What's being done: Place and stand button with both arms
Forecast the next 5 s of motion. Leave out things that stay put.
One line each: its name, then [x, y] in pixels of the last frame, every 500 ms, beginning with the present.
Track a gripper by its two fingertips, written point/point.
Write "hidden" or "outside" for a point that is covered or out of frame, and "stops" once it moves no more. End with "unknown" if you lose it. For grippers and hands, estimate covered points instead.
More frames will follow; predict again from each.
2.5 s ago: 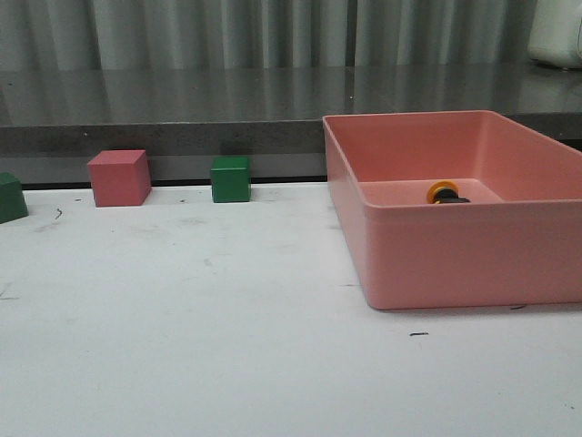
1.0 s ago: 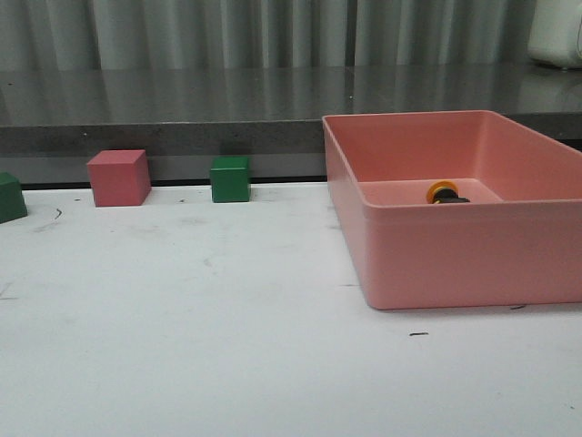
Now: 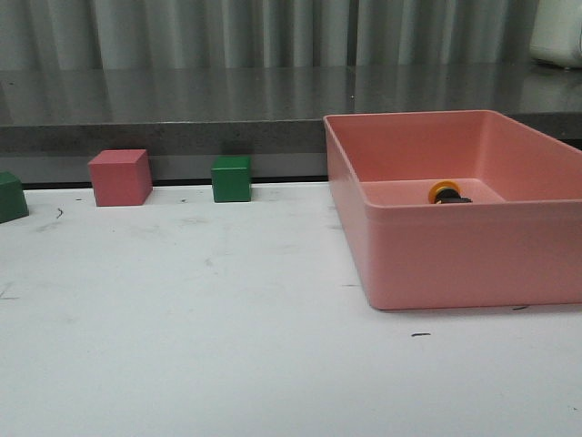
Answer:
yellow-capped push button: [449, 202] [449, 202] [449, 202] [449, 202] [449, 202] [449, 202] [415, 176] [372, 142] [329, 109] [168, 177] [167, 262]
robot's right gripper: outside outside outside [453, 123]/[518, 125] [422, 174]/[484, 180] [426, 213]/[485, 218] [440, 217]/[472, 219] [436, 146]/[469, 149] [326, 112]/[362, 114] [124, 190]/[174, 191] [152, 292]/[194, 290]

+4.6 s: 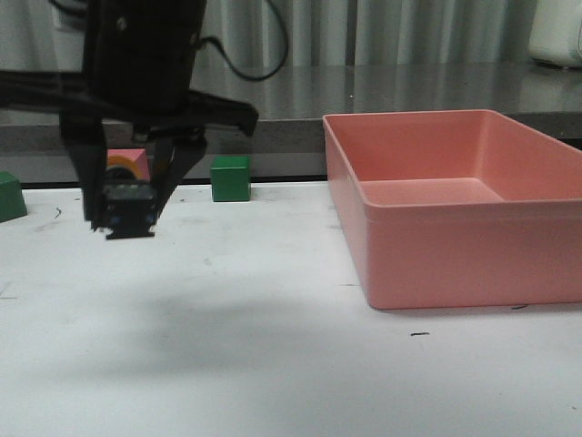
yellow-capped push button: [126, 198] [178, 280] stops
robot's left gripper: outside outside outside outside outside outside outside outside outside outside/[34, 98] [113, 234]/[194, 234]
robot's right gripper: [97, 222]/[149, 221] [155, 300]/[197, 298] [148, 301]/[200, 299] [148, 210]/[175, 211] [160, 77]/[160, 77] outside outside outside stops

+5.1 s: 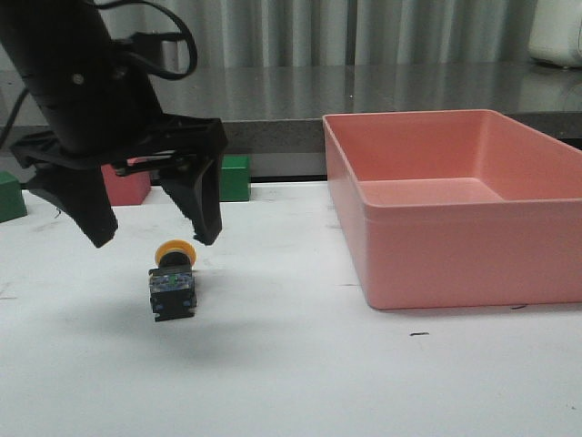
yellow-capped push button: [174, 280] [174, 280] [162, 282] [145, 250] [128, 207] [111, 165] [112, 225] [114, 266] stops
robot's left gripper: [123, 249]/[204, 248] [133, 293]/[207, 289] [151, 293]/[196, 291] [163, 251]/[194, 250] [146, 152]/[174, 153] [120, 167]/[148, 172] [122, 263]/[149, 271] [114, 275]/[154, 287] [103, 191]/[156, 204] outside/[38, 48] outside

